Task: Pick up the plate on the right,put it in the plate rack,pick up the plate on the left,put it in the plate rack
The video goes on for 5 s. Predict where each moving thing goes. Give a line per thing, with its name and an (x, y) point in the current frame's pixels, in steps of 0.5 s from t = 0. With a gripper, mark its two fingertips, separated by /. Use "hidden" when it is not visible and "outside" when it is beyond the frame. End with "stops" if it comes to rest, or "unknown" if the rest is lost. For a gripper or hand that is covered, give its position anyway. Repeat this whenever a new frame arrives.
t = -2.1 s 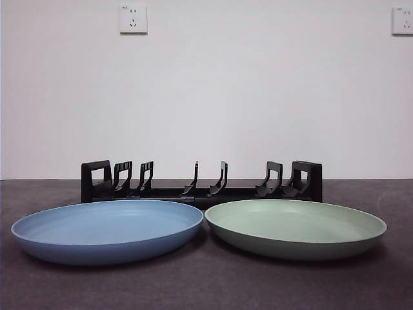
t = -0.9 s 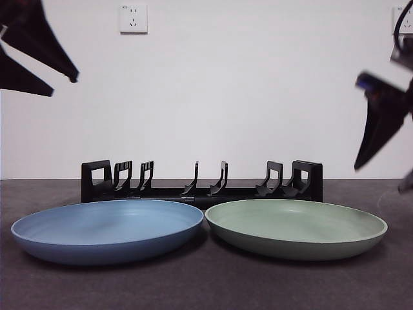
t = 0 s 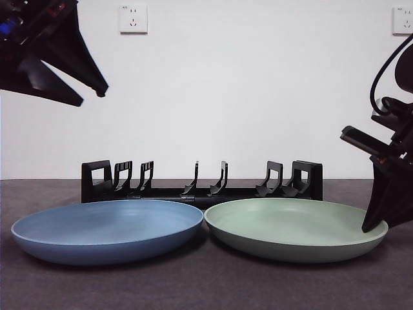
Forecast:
green plate: (296, 230) (297, 189) (285, 146) (270, 121) (268, 110) (243, 115) (226, 103) (177, 66) (154, 87) (142, 113) (135, 123)
left gripper: (103, 94)/(81, 103) (147, 77)/(132, 80) (177, 68)/(169, 72) (200, 76)/(192, 94) (216, 96)/(211, 142) (223, 118)/(221, 131) (229, 103)/(224, 111) (191, 40)/(188, 48) (166, 53)/(165, 60) (152, 79)/(151, 85) (147, 89)/(145, 95)
right gripper: (365, 231)/(378, 232) (365, 183)/(377, 186) (354, 134)/(366, 143) (338, 112)/(348, 124) (330, 105)/(339, 119) (319, 90)/(323, 118) (290, 0)/(323, 35) outside outside outside outside

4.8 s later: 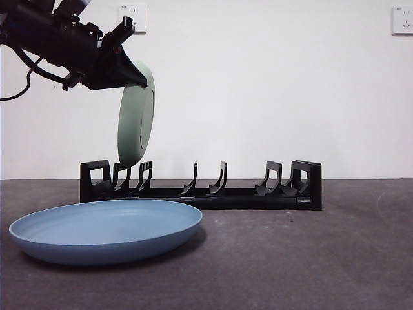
green plate: (136, 114) (134, 136) (135, 142) (135, 145) stops
blue plate: (107, 232) (107, 232) (107, 232) (107, 232) (107, 232) (107, 232) (109, 225) (170, 155) (218, 97) (219, 88) (217, 77)
left gripper: (146, 81)/(145, 87) (147, 102)/(146, 108) (155, 95)/(137, 106) (152, 55)/(127, 66) (115, 1)/(92, 13) (89, 20)/(68, 29) (88, 24)/(69, 31) (134, 48)/(112, 67) (181, 72)/(163, 96) (205, 84)/(197, 96) (215, 65)/(208, 74)
right gripper: outside outside outside (281, 28)/(323, 58) (219, 140)/(267, 174) (195, 205)/(226, 222) (196, 226)/(209, 229) (250, 161)/(258, 165) (294, 102)/(303, 110) (299, 72)/(316, 87) (286, 1)/(331, 38)

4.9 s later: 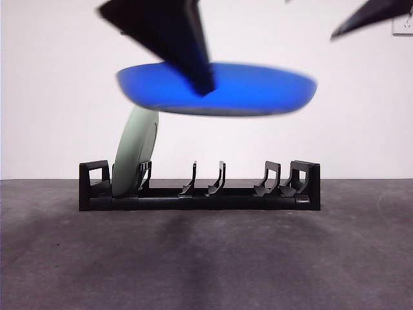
blue plate: (217, 89) (216, 32) (216, 66) (208, 104) (206, 123) (212, 138) (218, 148) stops
left gripper: (212, 83)/(205, 94) (226, 0)/(223, 1) (228, 20)/(228, 26) (218, 59)/(218, 64) (217, 76)/(216, 81) (216, 87)/(205, 97) (223, 85)/(203, 101) (247, 49)/(225, 64) outside outside outside

